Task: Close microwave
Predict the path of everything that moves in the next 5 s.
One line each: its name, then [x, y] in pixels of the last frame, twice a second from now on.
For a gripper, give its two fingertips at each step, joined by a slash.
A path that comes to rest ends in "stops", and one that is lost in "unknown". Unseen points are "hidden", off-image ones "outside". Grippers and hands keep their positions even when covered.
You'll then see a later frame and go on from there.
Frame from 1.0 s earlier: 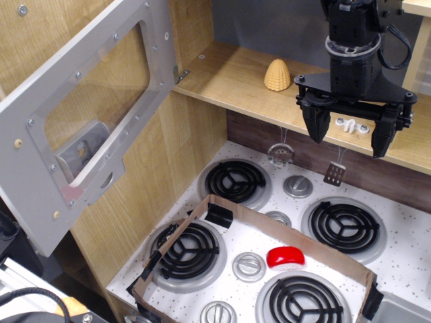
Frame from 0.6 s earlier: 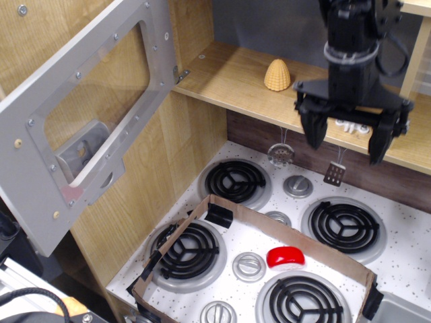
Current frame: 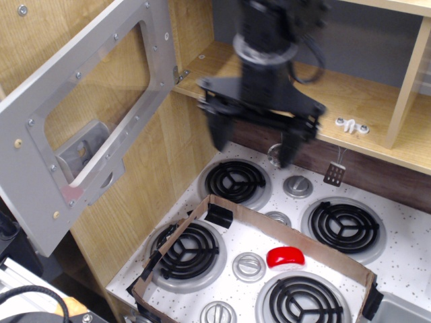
gray microwave door: [89, 109] [89, 109] [89, 109] [89, 109] [89, 109] [127, 117] [214, 103] [276, 72] [286, 59] stops
black robot gripper: [220, 149]/[284, 166] [121, 104]/[192, 124] [35, 86]/[97, 111] [0, 94]/[44, 118] [0, 109]/[51, 131] [73, 115]/[146, 133] [193, 63]/[267, 81] [275, 10]/[346, 17] [284, 62]/[353, 79] [288, 80]/[344, 94] [305, 70]/[358, 84]

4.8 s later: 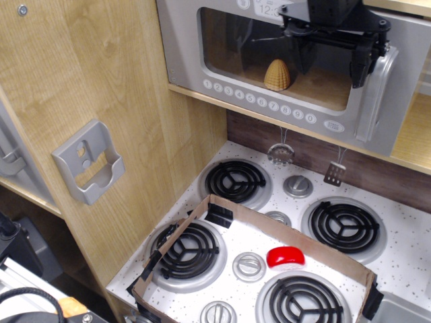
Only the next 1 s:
black robot gripper: [304, 73]/[357, 87] [307, 65]/[359, 79] [309, 57]/[362, 71]

